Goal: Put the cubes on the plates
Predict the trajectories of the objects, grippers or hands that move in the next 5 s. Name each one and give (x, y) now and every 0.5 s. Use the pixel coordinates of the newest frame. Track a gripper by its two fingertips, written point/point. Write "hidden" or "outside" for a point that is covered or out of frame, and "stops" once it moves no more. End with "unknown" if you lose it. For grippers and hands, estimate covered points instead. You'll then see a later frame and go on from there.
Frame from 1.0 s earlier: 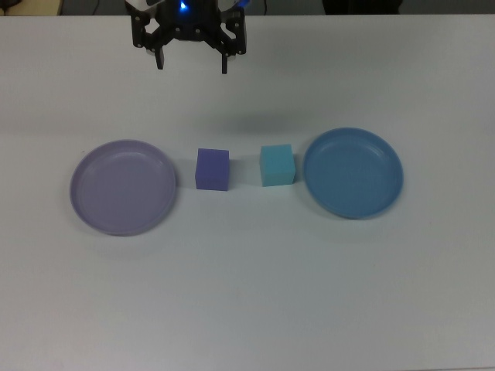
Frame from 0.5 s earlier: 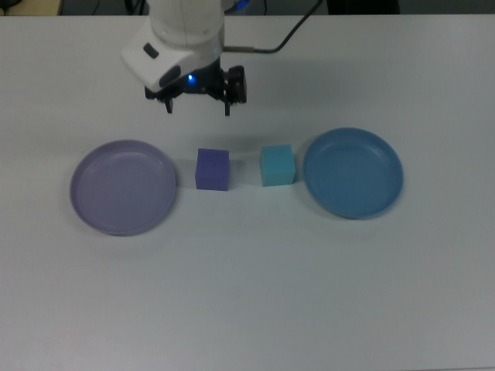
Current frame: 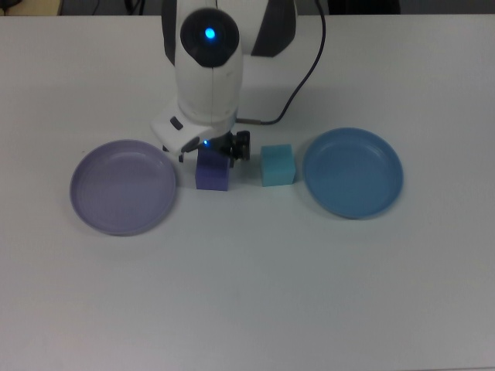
purple cube: (213, 169) (206, 170) (192, 177) (124, 181) (121, 190) stops
light blue cube: (278, 165) (278, 165) (278, 165) (278, 165) (278, 165) (278, 165) (277, 165) (275, 165) (276, 169) (346, 141) (343, 159)
gripper: (185, 158)/(230, 163) (186, 173)/(223, 177) (195, 178)/(224, 185) (100, 178)/(129, 187) (135, 175)/(182, 184) (221, 156)/(267, 155) (250, 155)/(295, 150) (251, 158)/(291, 153) (261, 157)/(288, 154) (331, 131)/(357, 127) (329, 147)/(357, 146)

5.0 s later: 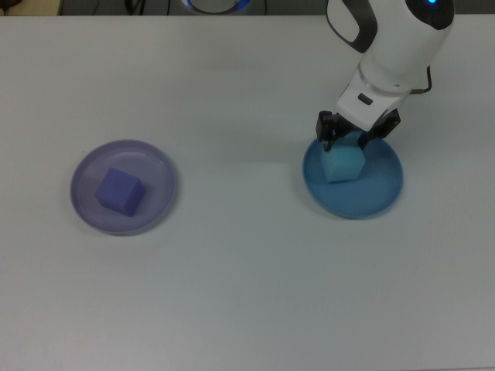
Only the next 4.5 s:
gripper: (329, 147)/(357, 146) (325, 116)/(375, 121) (205, 57)/(260, 66) (200, 32)/(258, 39) (170, 24)/(229, 28) (167, 20)/(226, 20) (163, 15)/(223, 16) stops

